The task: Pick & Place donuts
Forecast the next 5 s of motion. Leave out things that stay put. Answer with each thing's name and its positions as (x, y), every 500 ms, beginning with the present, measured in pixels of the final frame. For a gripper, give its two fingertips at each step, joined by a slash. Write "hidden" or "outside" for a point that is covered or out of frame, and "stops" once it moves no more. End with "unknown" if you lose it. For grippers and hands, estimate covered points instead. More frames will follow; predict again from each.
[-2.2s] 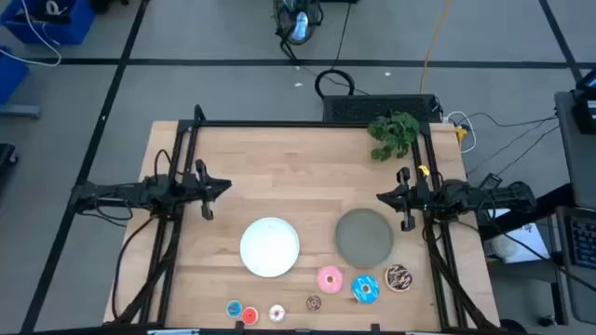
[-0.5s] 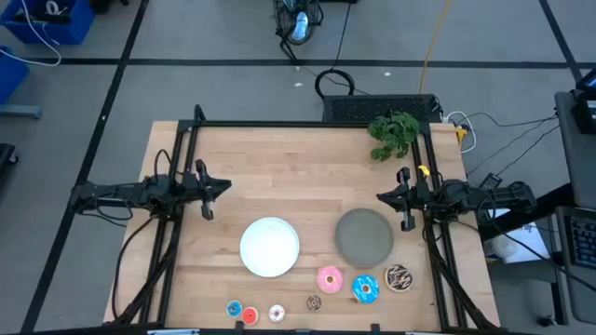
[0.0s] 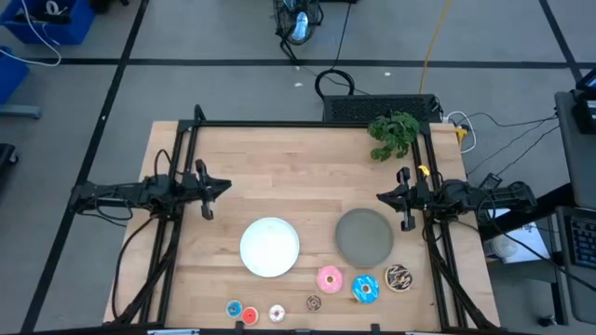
robot's left gripper: (232, 181)/(233, 184) (232, 181)/(233, 184) (232, 181)/(233, 184) (232, 181)/(233, 184) (232, 181)/(233, 184) (232, 181)/(233, 184) (232, 181)/(233, 184) (232, 181)/(233, 184) (232, 181)/(233, 183) (228, 170)/(229, 172) (228, 168)/(229, 170)
robot's right gripper: (374, 199)/(374, 199) (374, 199)/(374, 199) (374, 199)/(374, 199) (374, 199)/(374, 199) (374, 199)/(374, 199) (374, 199)/(374, 199) (374, 199)/(374, 199) (374, 199)/(374, 199) (373, 201)/(373, 201) (380, 198)/(380, 198) (377, 219)/(377, 219)

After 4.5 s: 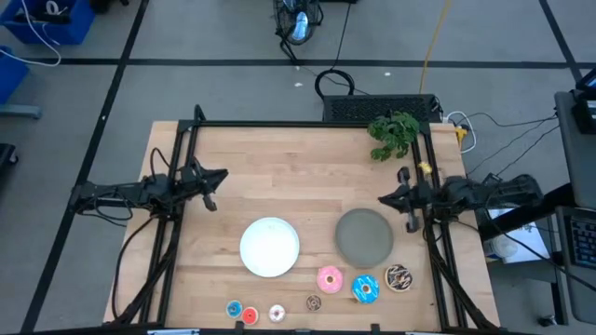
chocolate donut with white stripes: (399, 277) (399, 277) (399, 277) (399, 277) (399, 277) (399, 277) (399, 277) (401, 277) (405, 276) (406, 265) (403, 248)
robot's right gripper: (380, 198)/(380, 198) (377, 219)/(377, 219) (389, 263)/(389, 263) (393, 263)/(393, 263) (395, 263)/(395, 261) (397, 274)/(399, 259) (396, 279)/(397, 264) (400, 276)/(401, 266) (405, 275)/(406, 273) (406, 261)/(406, 261) (403, 244)/(403, 244)

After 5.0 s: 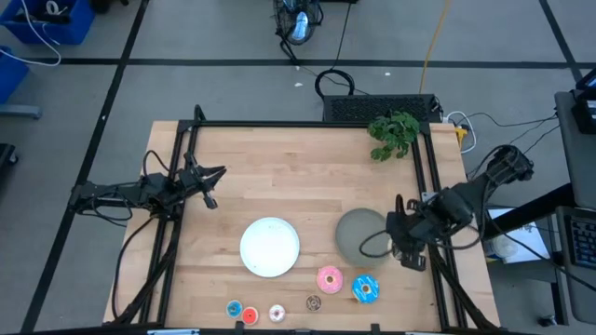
chocolate donut with white stripes: (403, 248) (386, 241) (379, 239) (374, 238) (366, 226) (360, 216) (362, 218) (365, 222) (364, 223) (363, 221) hidden
robot's right gripper: (403, 244)/(403, 244) (388, 233)/(388, 232) (381, 233)/(381, 232) (374, 233)/(374, 231) (371, 228)/(371, 226) (357, 210)/(357, 209) (364, 215)/(364, 214) (364, 217)/(364, 216) (362, 219)/(362, 216) (362, 222)/(364, 208) (358, 225)/(359, 210)

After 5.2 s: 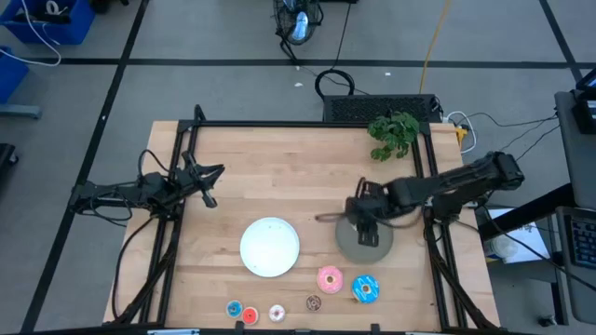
robot's right gripper: (357, 225)/(358, 213) (361, 232)/(361, 232) (356, 244)/(356, 244) (356, 259)/(356, 259) (367, 285)/(367, 285) (365, 288)/(365, 288) (360, 294)/(357, 284) (364, 290)/(360, 274) (362, 290)/(357, 274) (364, 291)/(360, 276) (366, 293)/(362, 280)

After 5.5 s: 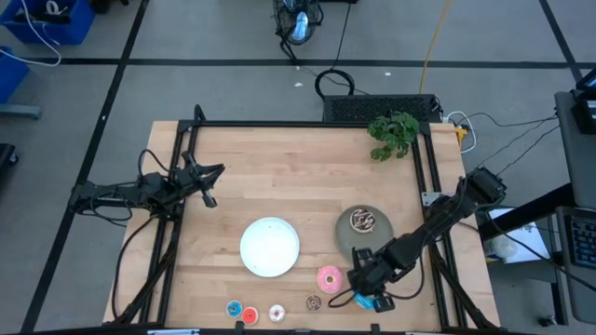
large blue sprinkled donut: (367, 295) hidden hidden hidden hidden (378, 242) stops
robot's right gripper: (364, 292)/(363, 291) (372, 269)/(372, 268) (370, 263)/(370, 262) (368, 263)/(368, 262) (369, 253)/(369, 253) (378, 236)/(378, 236) (375, 242)/(375, 241) (375, 242)/(375, 241) (374, 243)/(374, 242) (374, 239)/(374, 239) (374, 243)/(375, 232)

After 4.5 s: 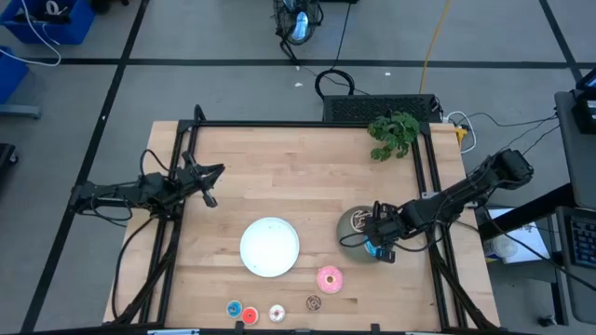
robot's right gripper: (374, 239)/(374, 239) (374, 243)/(375, 232) (375, 247)/(376, 233) (381, 237)/(383, 222) (360, 217)/(363, 203) (352, 225)/(352, 224) (352, 230)/(352, 230) (355, 234)/(355, 234) (353, 230)/(353, 230) (351, 230)/(351, 230) (347, 232)/(347, 232)

